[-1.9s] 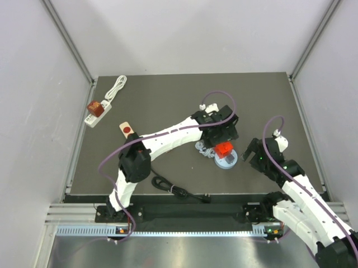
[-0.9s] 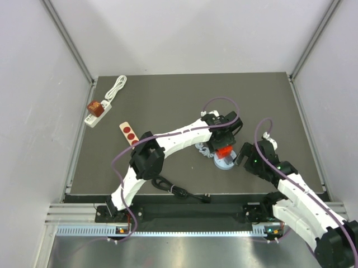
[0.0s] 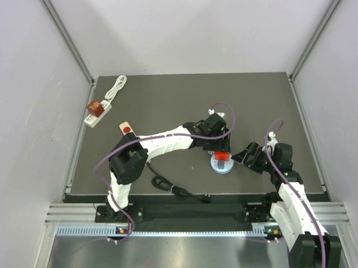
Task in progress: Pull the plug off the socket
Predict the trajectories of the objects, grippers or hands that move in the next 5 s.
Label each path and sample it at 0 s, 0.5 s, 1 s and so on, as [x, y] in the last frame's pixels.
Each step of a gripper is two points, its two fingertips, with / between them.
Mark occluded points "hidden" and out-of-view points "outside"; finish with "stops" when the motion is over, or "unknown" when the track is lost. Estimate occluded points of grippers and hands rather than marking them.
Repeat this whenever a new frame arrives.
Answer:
red cube adapter: [222, 154] [223, 150] [226, 150] [230, 149] [233, 148] [228, 144] [199, 133] [178, 125] [184, 124] hidden [190, 123]
small grey plug: [221, 164] [221, 162] [225, 163] [227, 161] [229, 160] [230, 158] [230, 158] [230, 158] [230, 159] [230, 159] hidden
round light blue socket: [222, 163] [224, 160] [228, 161] [231, 160] [233, 158] stops
robot's left gripper: [217, 150]/[229, 151] [218, 148]/[229, 149] [221, 149]/[232, 150] [225, 147]/[236, 149] [225, 147]/[233, 147] [225, 144]/[235, 145] [196, 131]/[209, 133] [168, 122]/[181, 123] [165, 118]/[183, 119] [188, 133]/[202, 135] [216, 156]/[229, 162]
robot's right gripper: [233, 157]/[244, 163] [230, 161]/[238, 167] [232, 162]/[235, 164] [236, 161]/[238, 163] stops

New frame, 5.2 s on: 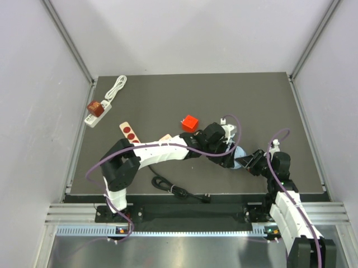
round light blue socket: [234, 157] [235, 158] [235, 158] [235, 158] [236, 158] [238, 156] [242, 157] [245, 157] [250, 156] [266, 156] [279, 160]
robot's left gripper: [222, 160]/[233, 165] [225, 159]/[236, 164] [228, 163]/[233, 165] [229, 163]/[234, 165] [226, 162]/[231, 165] [224, 152]/[229, 154] [198, 138]/[204, 139] [185, 143]/[190, 144] [177, 141]/[195, 145] [184, 145]/[199, 148] [178, 150]/[191, 155]
robot's right gripper: [237, 160]/[240, 162] [237, 160]/[240, 162] [237, 160]/[240, 162] [240, 160]/[242, 162] [238, 161]/[240, 163] [241, 159]/[244, 161] [243, 159]/[245, 161] [247, 158]/[250, 161] [251, 158]/[254, 161] [266, 157]/[269, 161] [284, 160]/[286, 165]

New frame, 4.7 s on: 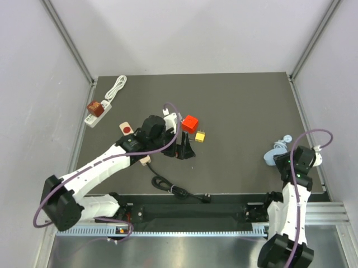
round light blue socket: [276, 157] [281, 163] [284, 166] stops
white power strip: [98, 113] [98, 113] [98, 113] [98, 113] [98, 113] [98, 113] [98, 113] [98, 113] [99, 113] [105, 113] [107, 112]
brown cube adapter: [95, 108] [95, 108] [95, 108] [95, 108] [95, 108] [95, 108] [95, 108] hidden hidden hidden [103, 107]
robot's left gripper: [181, 151]/[195, 155] [169, 150]/[184, 156] [164, 153]/[178, 160] [167, 149]/[183, 152] [148, 125]/[166, 123] [128, 97]/[139, 85] [115, 91]/[119, 76] [108, 99]/[107, 85] [112, 94]/[112, 94] [122, 101]/[122, 101] [151, 109]/[151, 109]
robot's right gripper: [277, 158]/[279, 162] [283, 160]/[288, 173] [296, 143]/[308, 162] [264, 137]/[283, 148] [225, 135]/[244, 137] [221, 142]/[239, 143] [221, 145]/[239, 143] [222, 145]/[240, 144] stops

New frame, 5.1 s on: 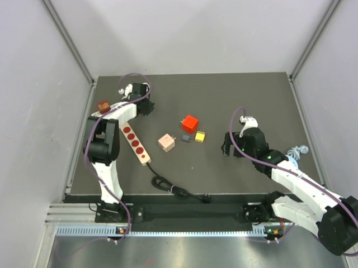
white power strip: [107, 112] [108, 113] [110, 113] [112, 113] [128, 116] [142, 119] stops
brown cube adapter: [103, 107] hidden hidden hidden [132, 113] [140, 115] stops
robot's left gripper: [151, 109]/[151, 109] [127, 93]/[137, 82] [126, 94]/[136, 87] [131, 94]/[141, 90] [154, 101]/[162, 98] [176, 111]/[187, 108] [142, 97]/[153, 89] [138, 112]/[147, 102] [130, 114]/[139, 108] [127, 113]/[127, 113] [133, 116]/[133, 116]
robot's right gripper: [222, 147]/[241, 146] [221, 146]/[239, 145] [221, 147]/[239, 145] [220, 147]/[238, 145] [220, 146]/[238, 145] [220, 147]/[238, 145] [211, 136]/[229, 134] [169, 107]/[182, 103] [146, 120]/[156, 116] [141, 120]/[150, 112] [136, 120]/[145, 111]

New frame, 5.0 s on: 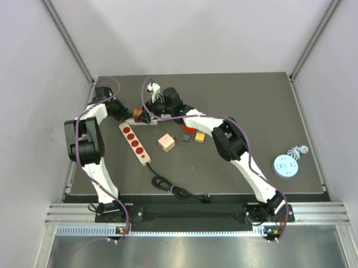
white power strip: [142, 119] [145, 121] [147, 123] [147, 124] [148, 126] [148, 126] [148, 126] [148, 127] stops
brown cube adapter: [140, 114] [143, 115] [145, 117] [145, 119] [146, 121] stops
robot's left gripper: [133, 116]/[133, 116] [137, 117]/[137, 117] [138, 119]/[138, 119] [137, 118]/[137, 118] [133, 119]/[133, 119] [136, 122]/[136, 122] [138, 124]/[138, 124] stops
robot's right gripper: [136, 120]/[145, 111] [140, 124]/[149, 114] [141, 126]/[148, 116] [136, 123]/[142, 112] [140, 126]/[145, 117] [142, 126]/[146, 118] [141, 126]/[146, 118] [141, 124]/[146, 117] [140, 126]/[145, 117] [143, 125]/[148, 117] [143, 125]/[149, 117]

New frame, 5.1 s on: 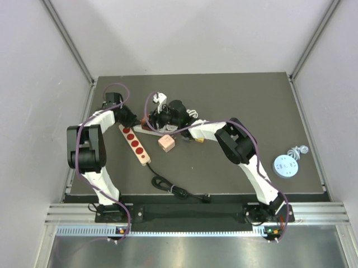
small grey plug: [186, 138] hidden [186, 138] [186, 138] [186, 139] [186, 139] [186, 140] [187, 142] [187, 142] [187, 144] [187, 146]
white power strip: [149, 129] [150, 129] [152, 124] [147, 114] [147, 115] [148, 116] [149, 116] [151, 121] [152, 121] [152, 122] [145, 127]
brown cube adapter: [148, 123] [145, 124] [150, 116] [147, 109] [147, 110] [149, 109] [149, 109] [153, 114] [153, 114] [154, 112] [157, 90]
robot's left gripper: [140, 124]/[140, 124] [139, 123]/[139, 123] [139, 121]/[139, 121] [137, 132]/[137, 132] [129, 131]/[137, 121] [134, 118]/[140, 106] [140, 112]/[142, 109] [140, 117]/[143, 112] [141, 117]/[144, 113] [142, 117]/[146, 113] [136, 122]/[139, 118]
robot's right gripper: [144, 123]/[150, 116] [140, 126]/[146, 117] [147, 116]/[153, 110] [142, 113]/[147, 105] [144, 112]/[150, 105] [146, 110]/[151, 104] [146, 110]/[151, 104] [150, 113]/[156, 109] [150, 114]/[156, 110] [153, 112]/[160, 108] [153, 91]/[161, 86]

